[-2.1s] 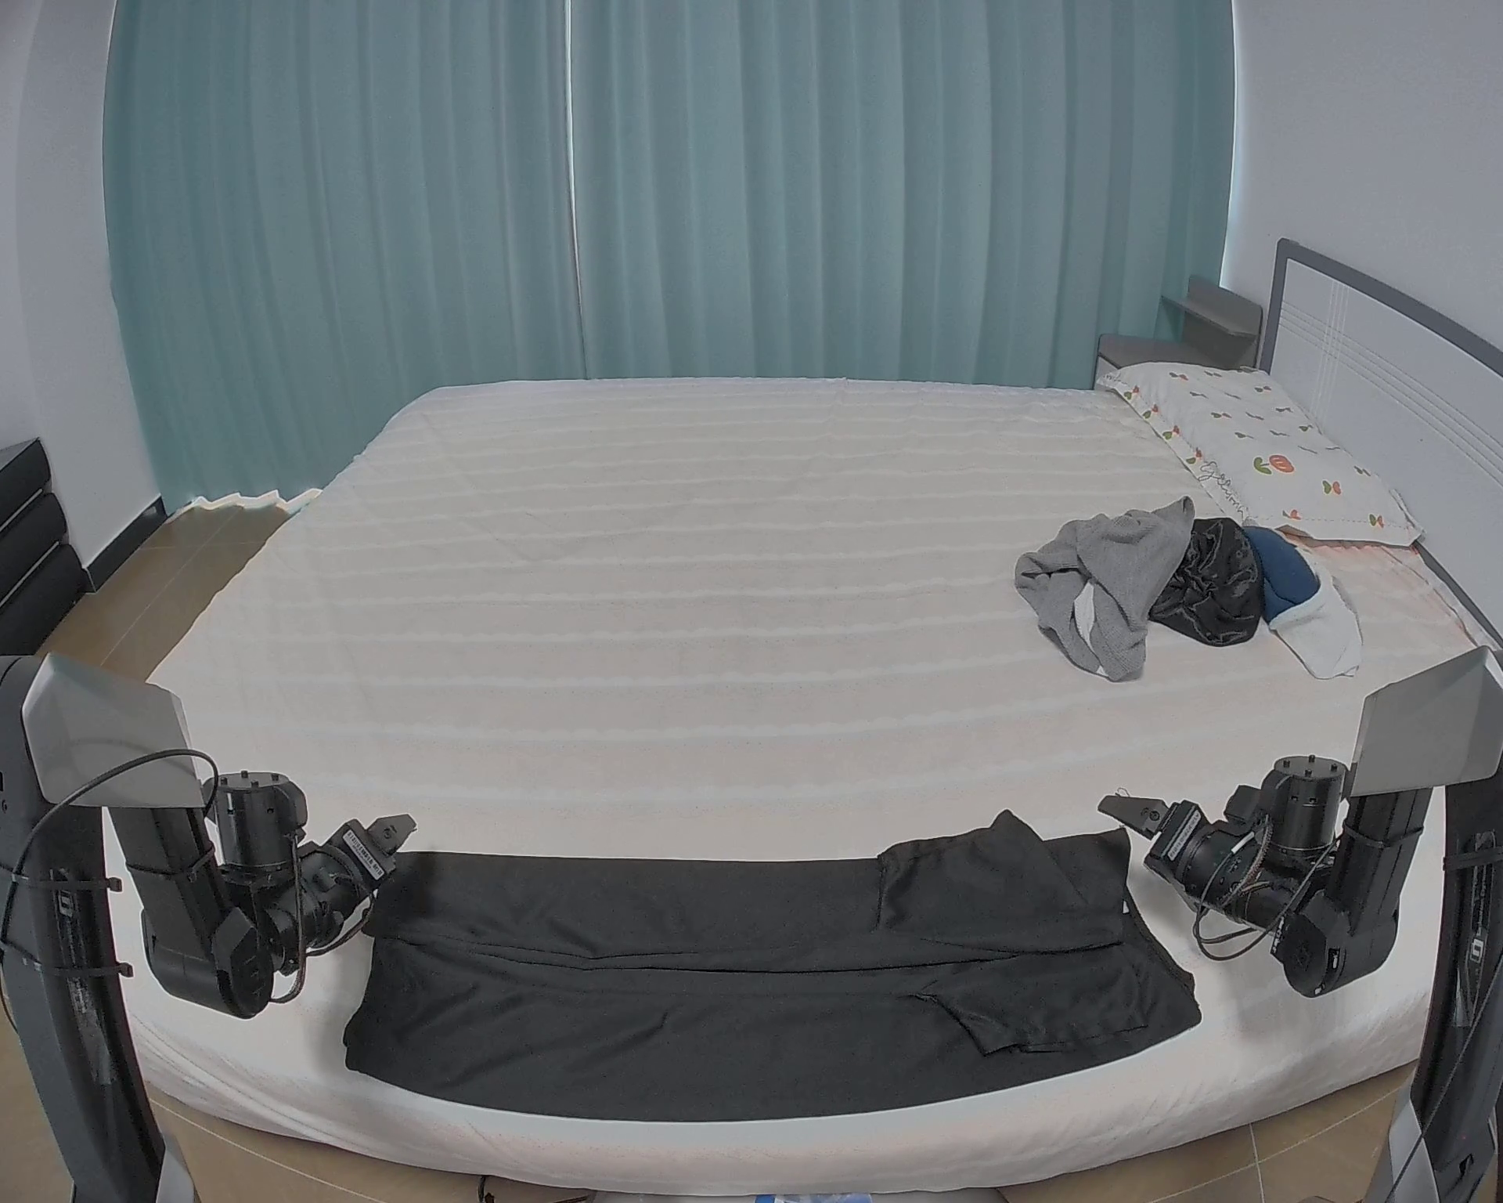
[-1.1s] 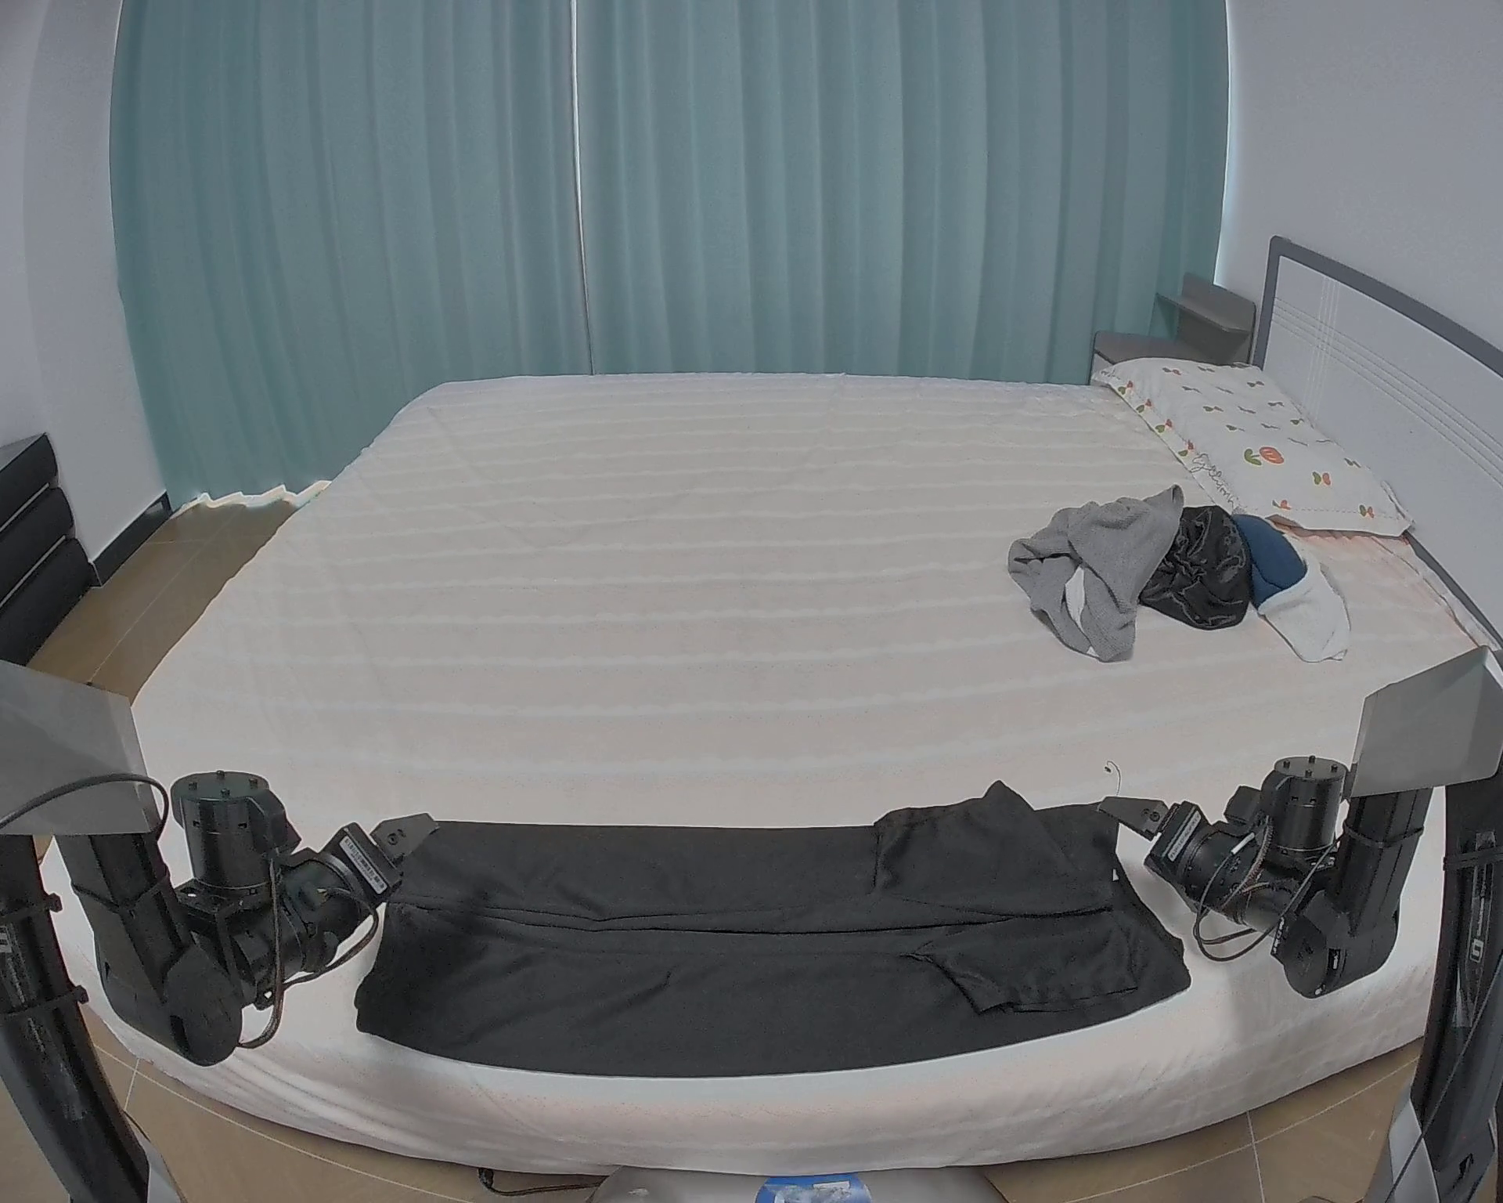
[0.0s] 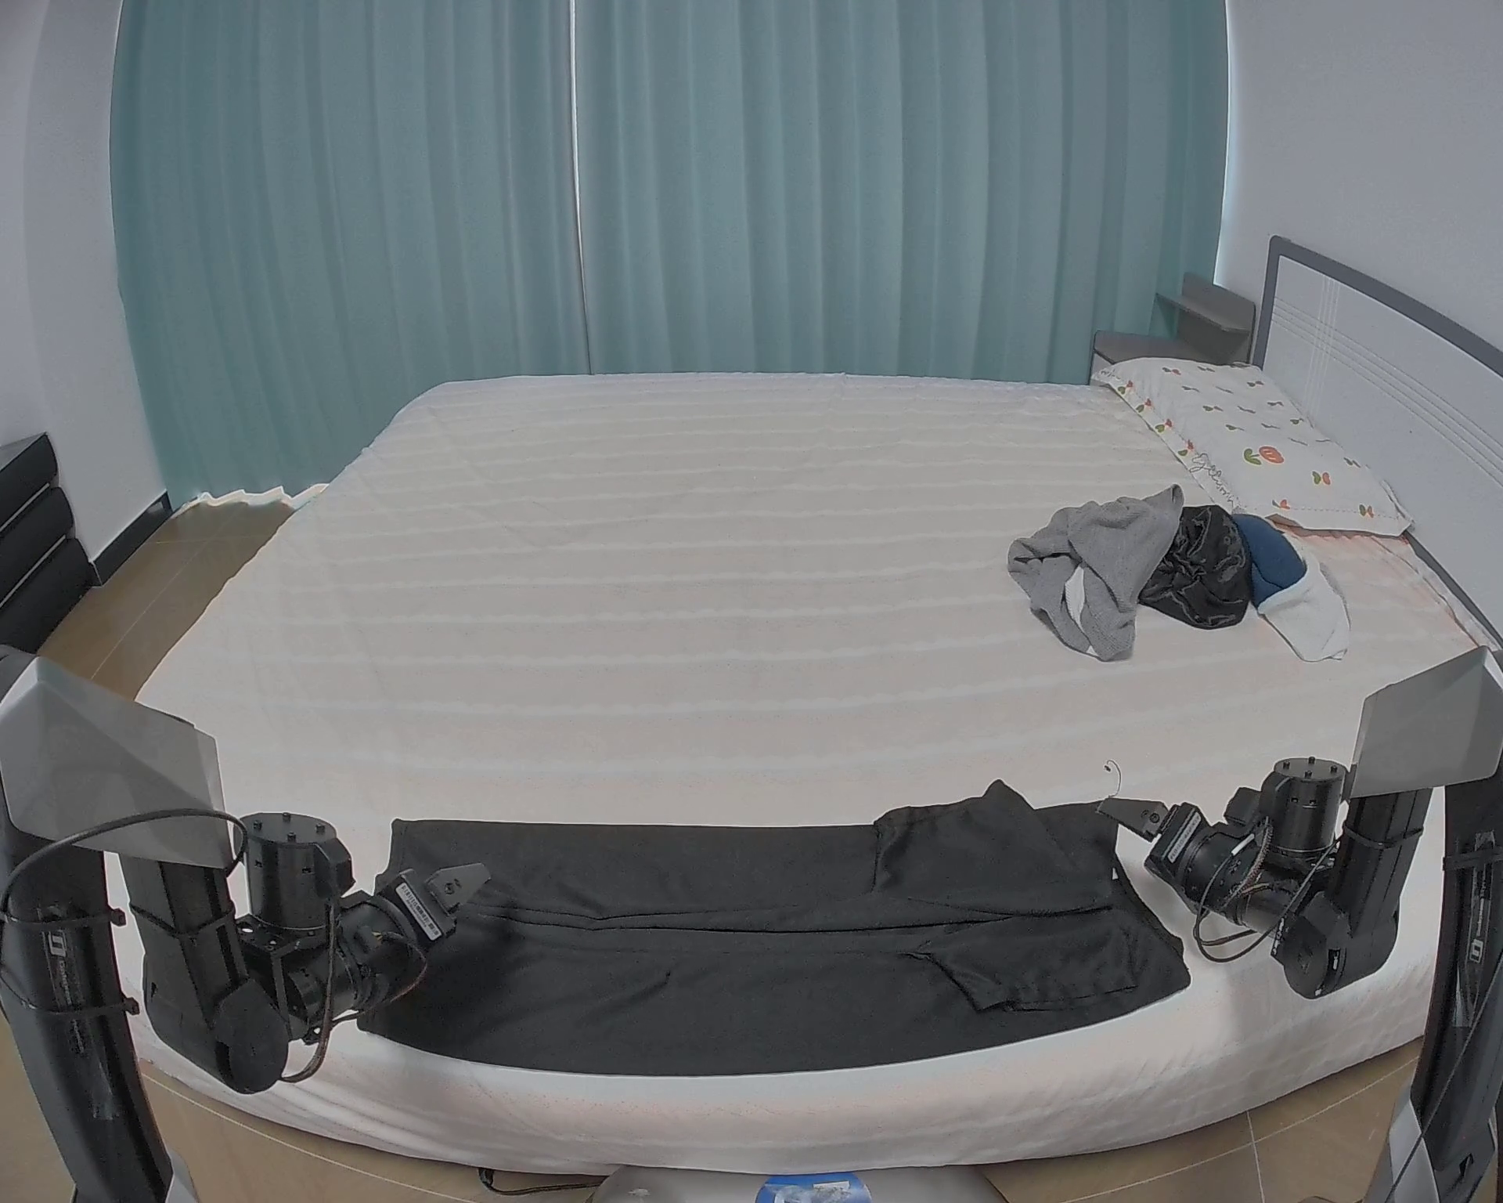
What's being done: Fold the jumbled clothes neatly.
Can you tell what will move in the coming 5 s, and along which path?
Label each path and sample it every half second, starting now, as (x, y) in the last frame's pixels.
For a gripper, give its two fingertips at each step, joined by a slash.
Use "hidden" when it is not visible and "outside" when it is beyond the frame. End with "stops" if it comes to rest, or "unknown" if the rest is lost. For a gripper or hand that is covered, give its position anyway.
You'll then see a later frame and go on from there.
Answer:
robot's left gripper: (408, 931)/(480, 876) (365, 919)/(437, 867) (383, 924)/(460, 885) (396, 923)/(437, 905) (390, 914)/(394, 912) (386, 915)/(398, 909) (342, 918)/(415, 875) (353, 877)/(423, 836) (375, 893)/(450, 863) (384, 908)/(460, 881) (412, 905)/(433, 898)

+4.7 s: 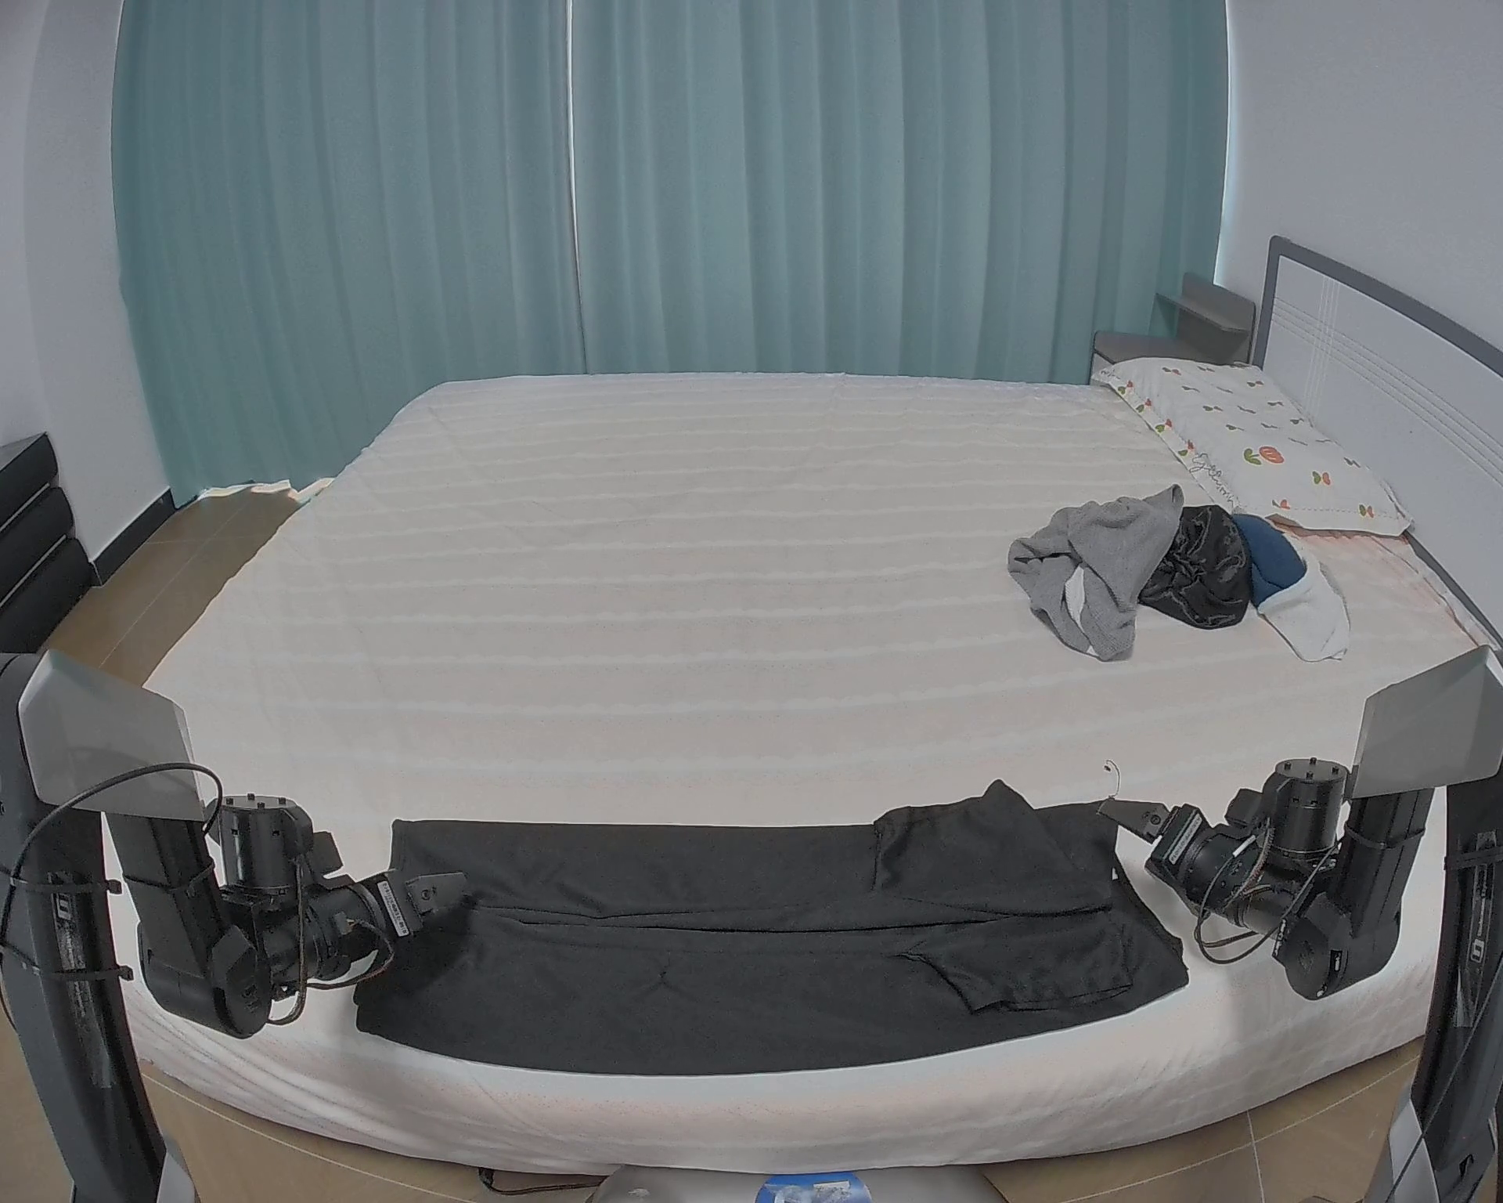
black garment: (773, 935) (773, 935) (771, 923) (768, 907) (751, 894) (708, 894) (657, 896) (606, 898) stops
robot's left gripper: (385, 911)/(462, 884) (414, 900)/(420, 898) (409, 886)/(415, 884) (409, 872)/(415, 870) (422, 856)/(428, 853) (459, 825)/(466, 823) (549, 807)/(557, 805) (639, 789)/(648, 787) (663, 801)/(728, 790) (618, 803)/(735, 775) (511, 827)/(611, 778)

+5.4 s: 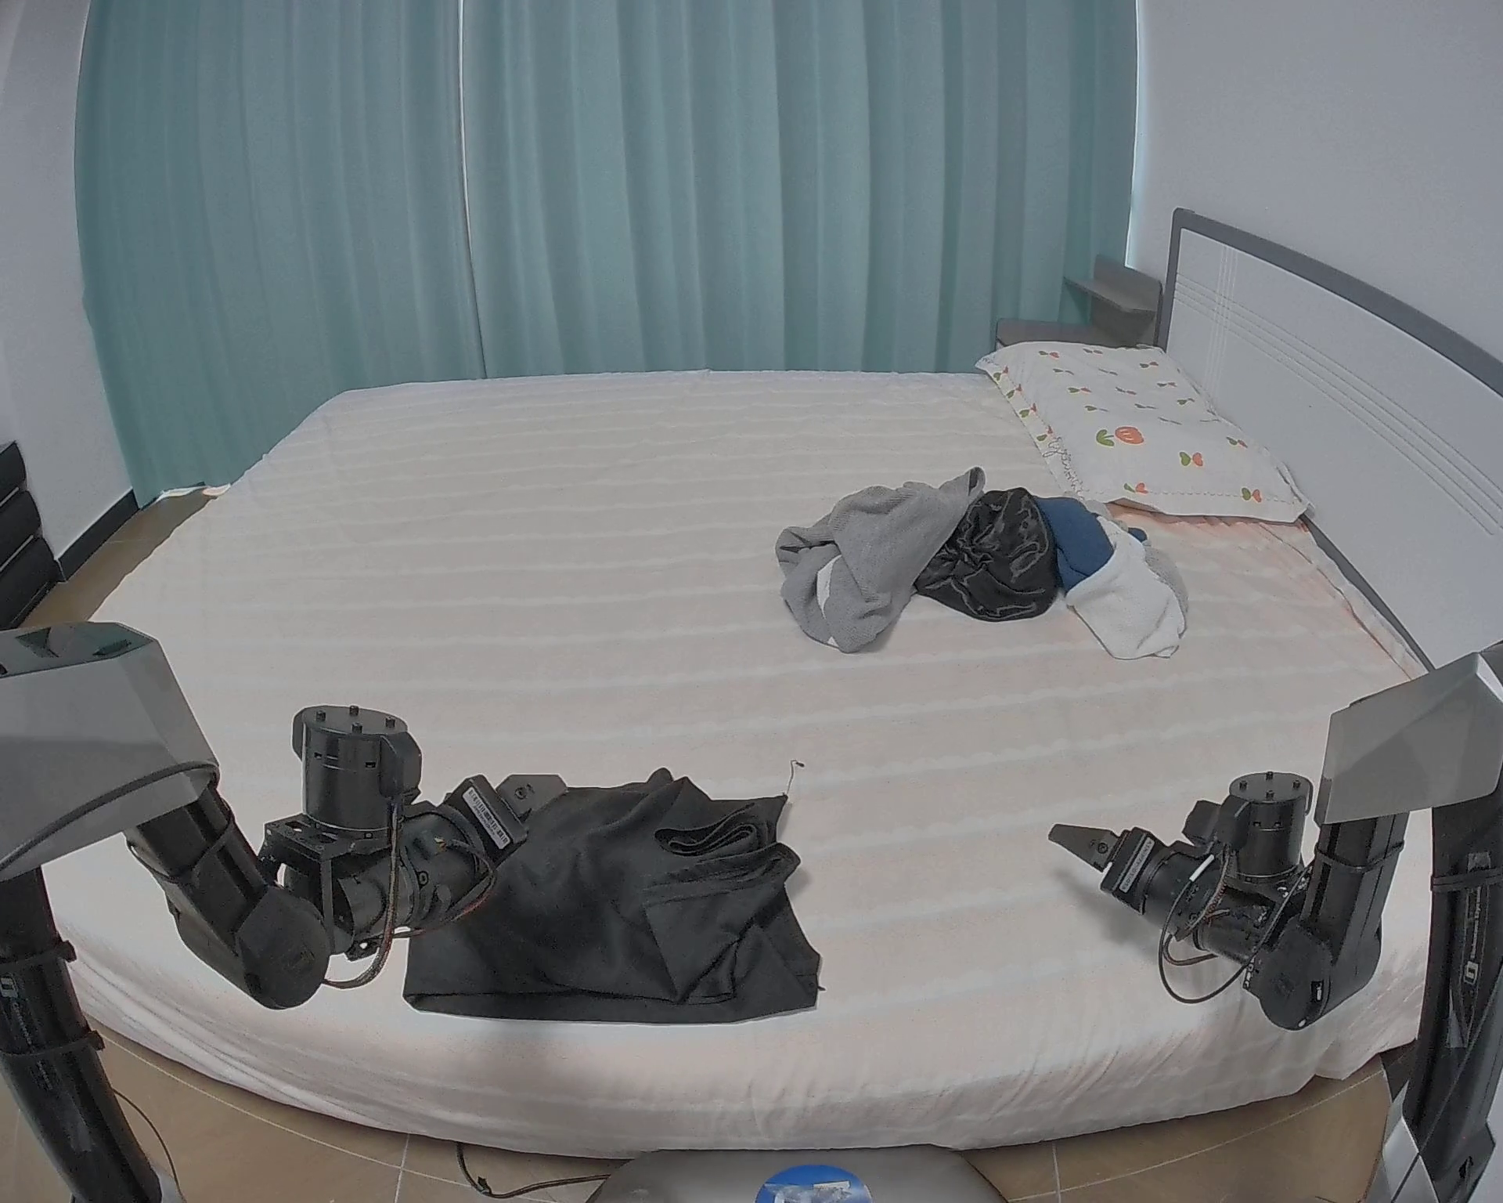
black garment: (613, 905) (719, 907) (836, 907) (855, 919) (855, 919) (855, 919) (855, 919) (855, 919) (855, 922) (856, 938) (857, 954)
robot's left gripper: (483, 859)/(559, 791) (495, 904)/(564, 834) (494, 909)/(558, 836) (497, 919)/(562, 847) (497, 923)/(563, 853) (498, 924)/(564, 854) (497, 925)/(564, 855) stops
robot's right gripper: (1059, 827)/(1118, 870) (1011, 849)/(1083, 883) (929, 878)/(1029, 894) (923, 889)/(1037, 885) (1007, 898)/(1114, 901) (1064, 899)/(1161, 915) (1014, 875)/(1099, 897) (1066, 927)/(1070, 927) (1071, 949)/(1085, 951) (1007, 863)/(1094, 883) (863, 853)/(957, 872)

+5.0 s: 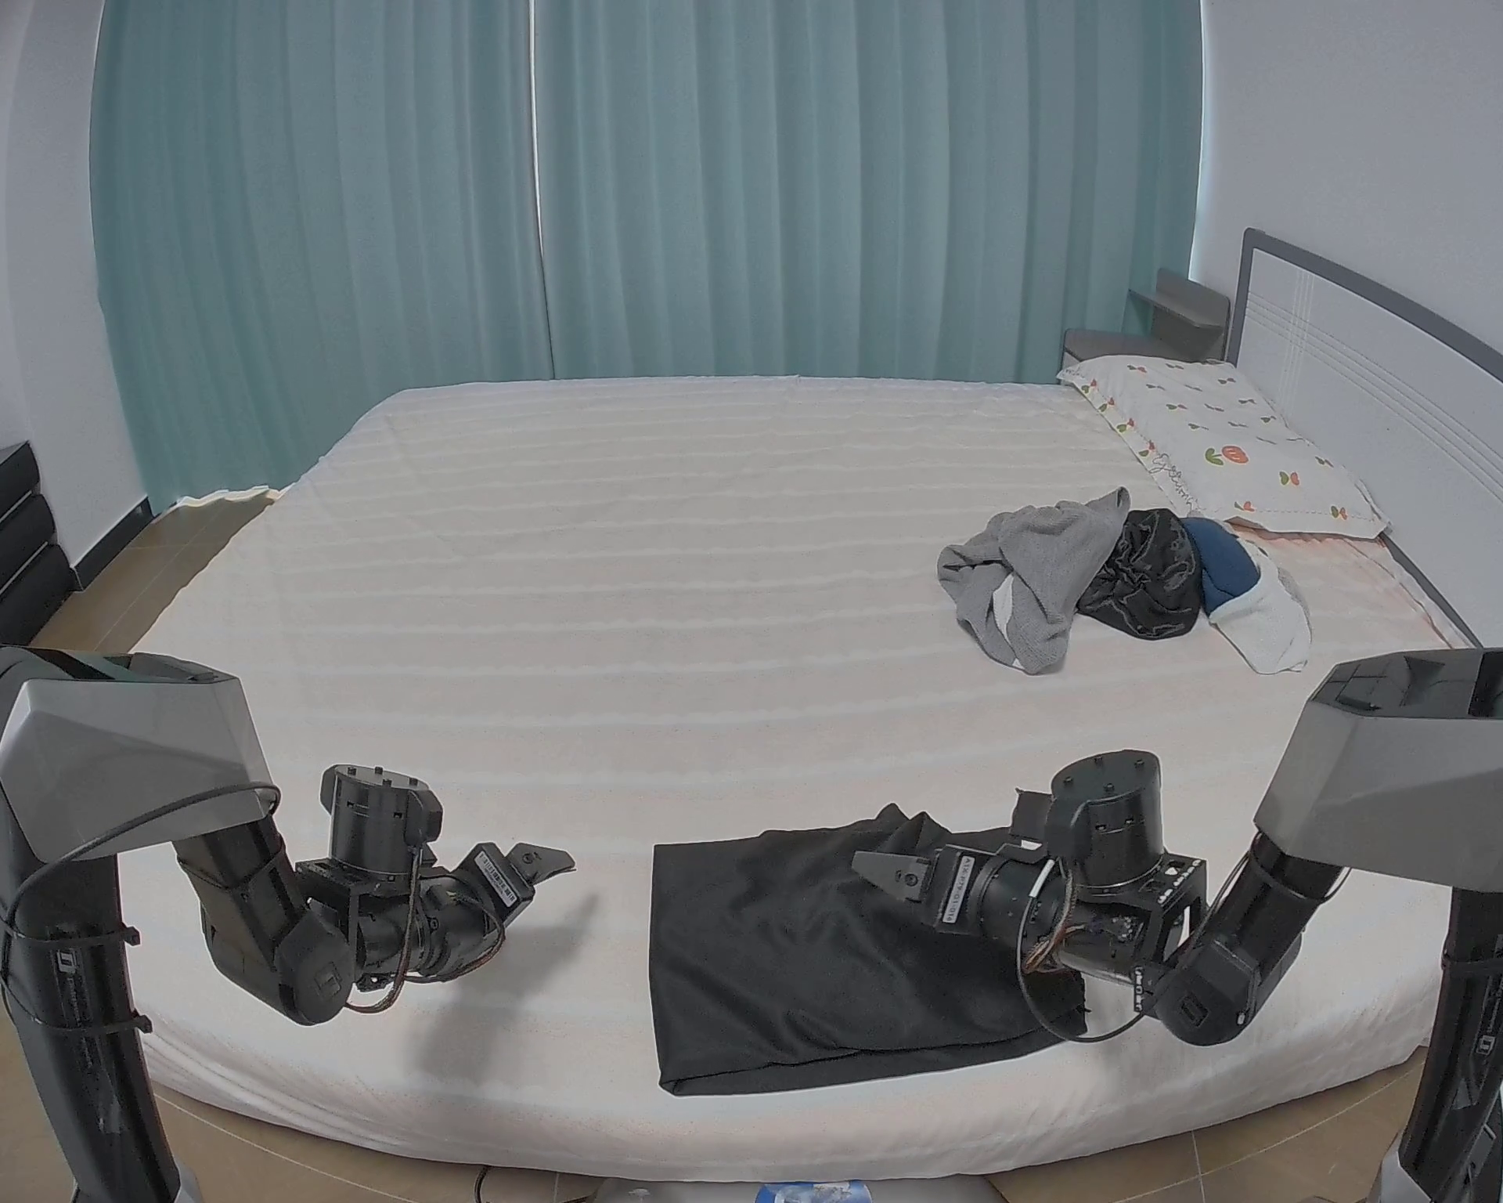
robot's left gripper: (500, 934)/(568, 866) (500, 933)/(569, 864) (501, 933)/(569, 865) (501, 932)/(569, 864) (524, 913)/(596, 849) (587, 876)/(664, 816) (630, 870)/(710, 814) (653, 846)/(658, 843) (631, 841)/(636, 838) (633, 847)/(643, 840) (581, 869)/(659, 808)
robot's right gripper: (863, 853)/(957, 872) (838, 877)/(930, 897) (947, 793)/(1030, 829) (1003, 773)/(1076, 817) (1003, 808)/(1032, 825) (1025, 820)/(1029, 823) (1024, 823)/(1028, 825) (1025, 817)/(1028, 819) (1029, 812)/(1033, 814) (1017, 811)/(1032, 821) (1003, 785)/(1068, 836)

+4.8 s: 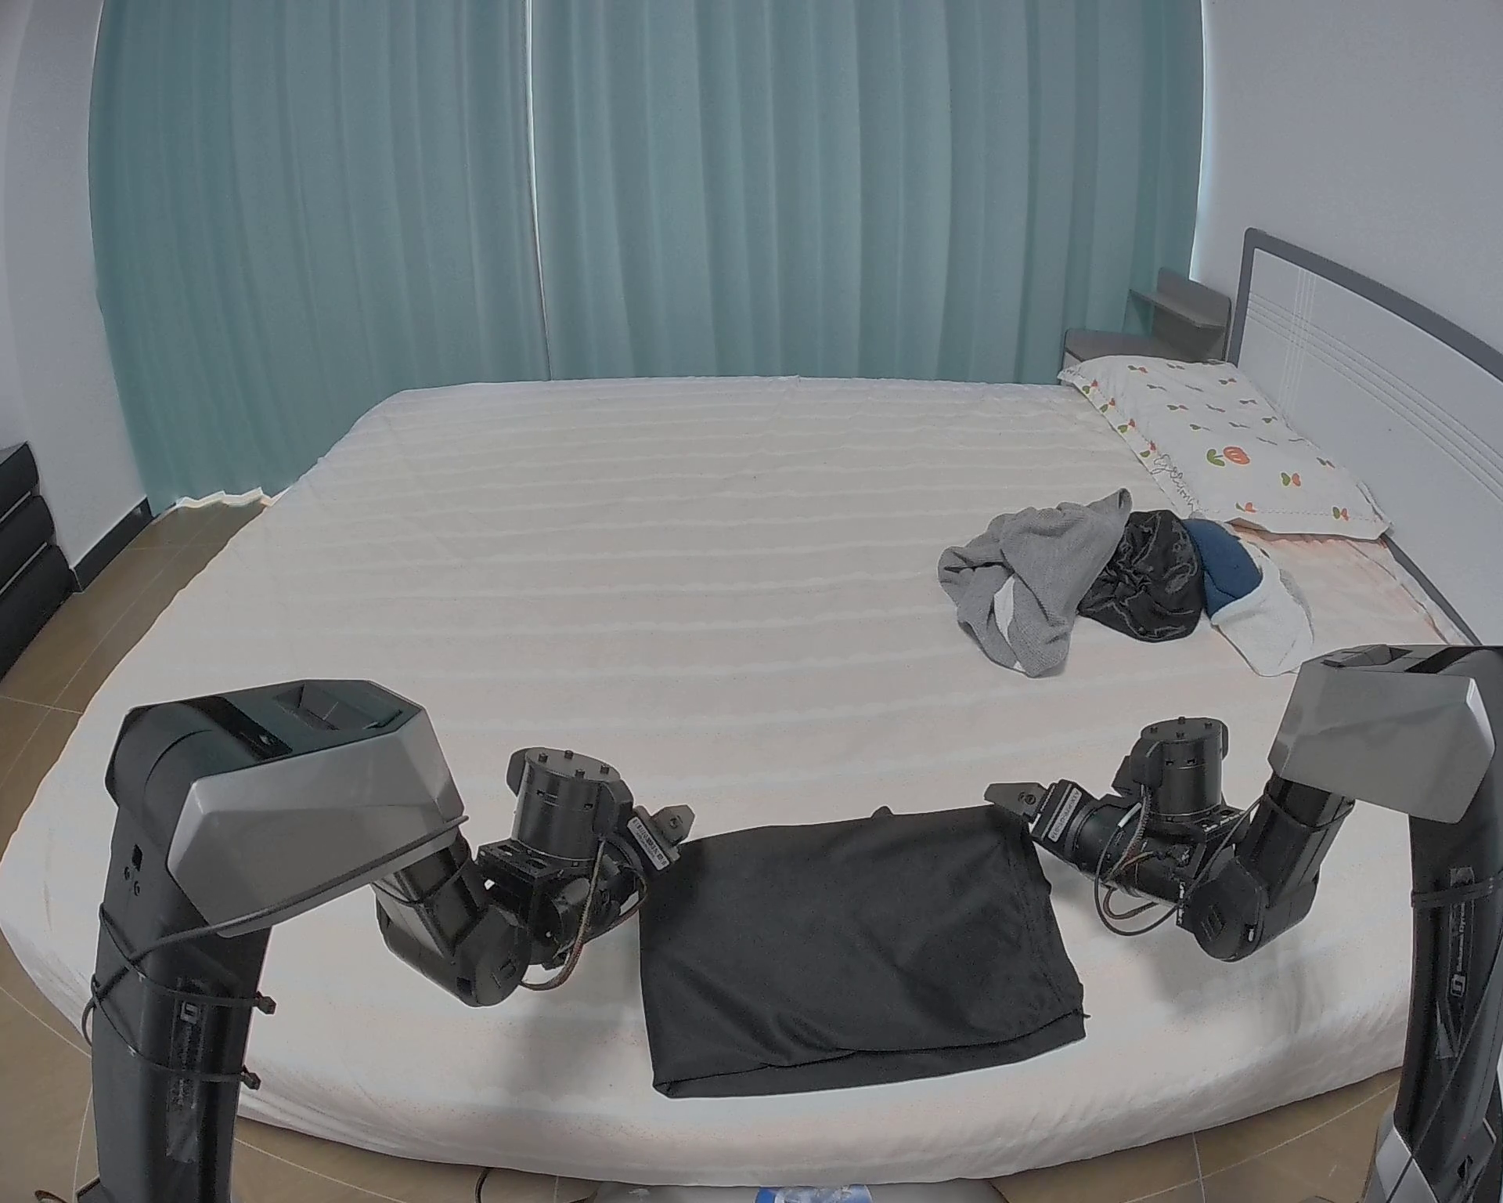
robot's left gripper: (597, 872)/(678, 818) (574, 870)/(640, 797) stops
robot's right gripper: (992, 788)/(1058, 834) (1012, 868)/(1073, 914) (1018, 922)/(1076, 958) (1048, 957)/(1057, 961) (1080, 970)/(1084, 971) (1089, 979)/(1092, 980) (1056, 957)/(1114, 971) (1021, 834)/(1080, 867) (984, 794)/(1043, 828) (1016, 812)/(1019, 814) (1029, 803)/(1032, 805)

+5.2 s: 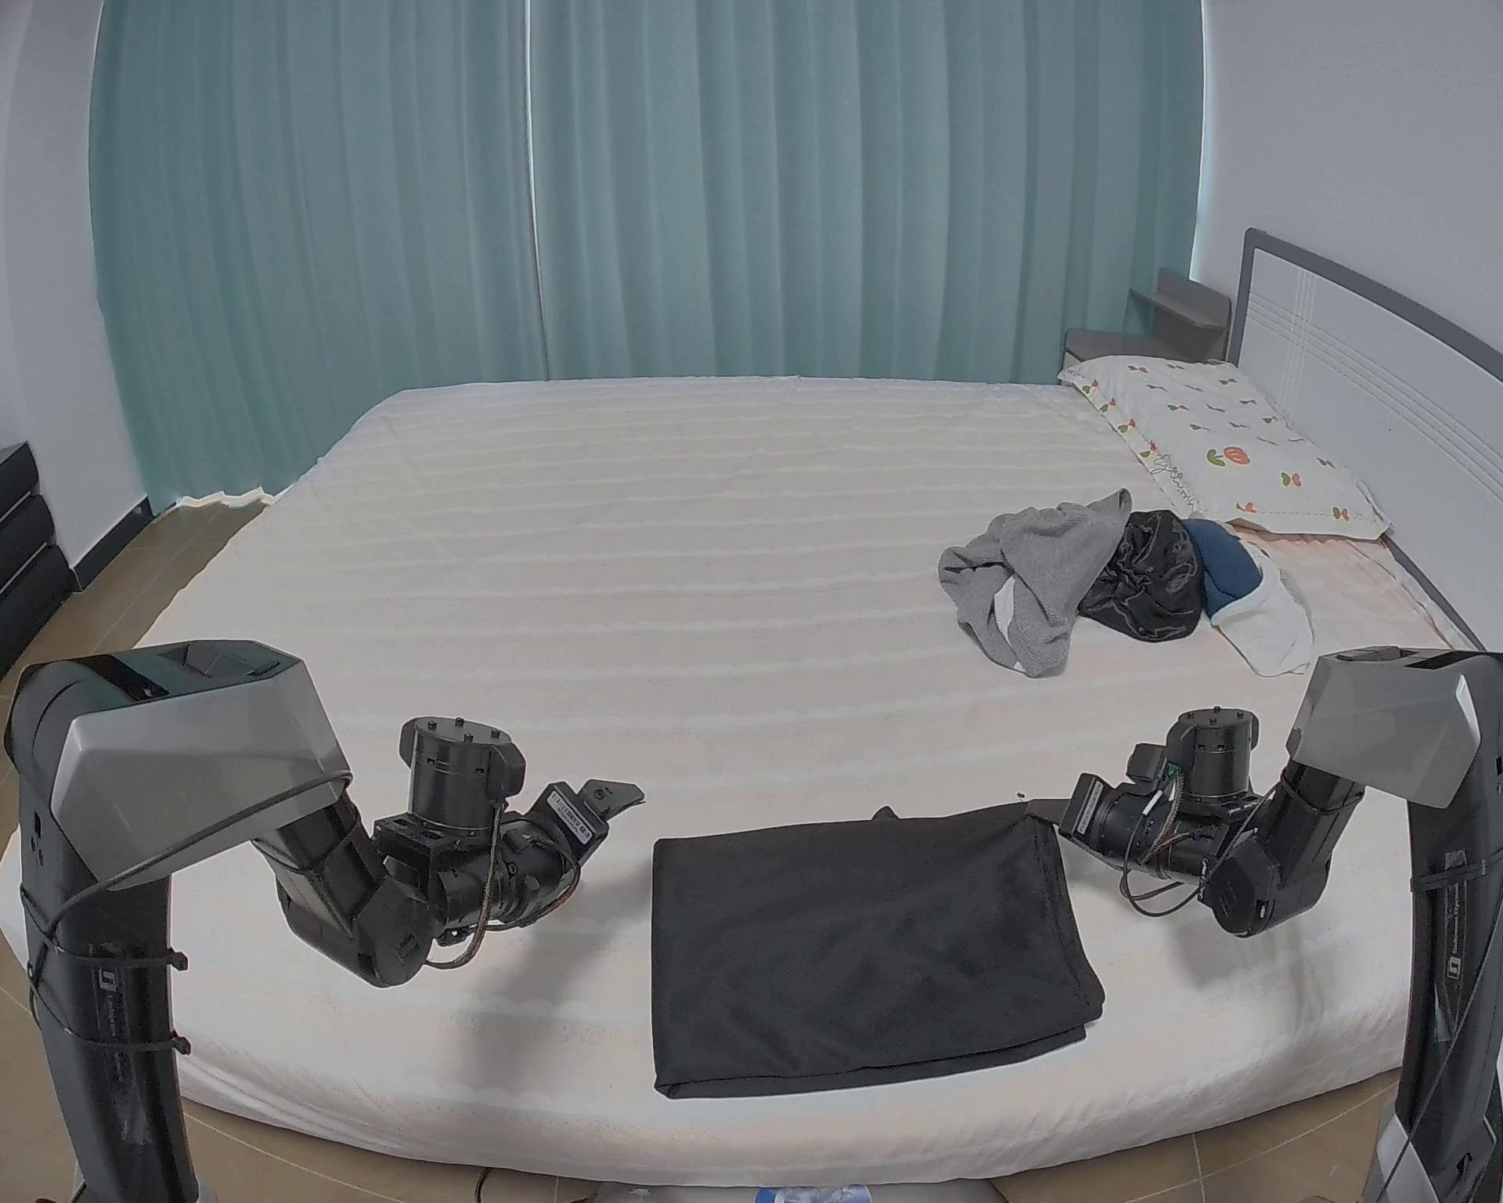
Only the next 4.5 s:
black garment: (869, 952) (869, 952) (869, 954) (869, 954) (867, 930) (865, 918) (865, 916) (866, 916) (867, 910) (867, 884)
robot's left gripper: (573, 873)/(637, 799) (574, 874)/(638, 799) (575, 875)/(638, 800) (575, 879)/(640, 804) (578, 881)/(643, 807) (586, 896)/(654, 824) (586, 900)/(656, 830) (586, 900)/(656, 830) (587, 899)/(656, 829) (591, 884)/(660, 813)
robot's right gripper: (1033, 802)/(1036, 804) (1036, 810)/(1039, 812) (1034, 810)/(1037, 812) (1016, 797)/(1073, 837) (1041, 793)/(1099, 838) (1034, 899)/(1096, 934) (1078, 951)/(1082, 953) (1084, 957)/(1088, 959) (1064, 909)/(1130, 943) (1078, 851)/(1134, 902)

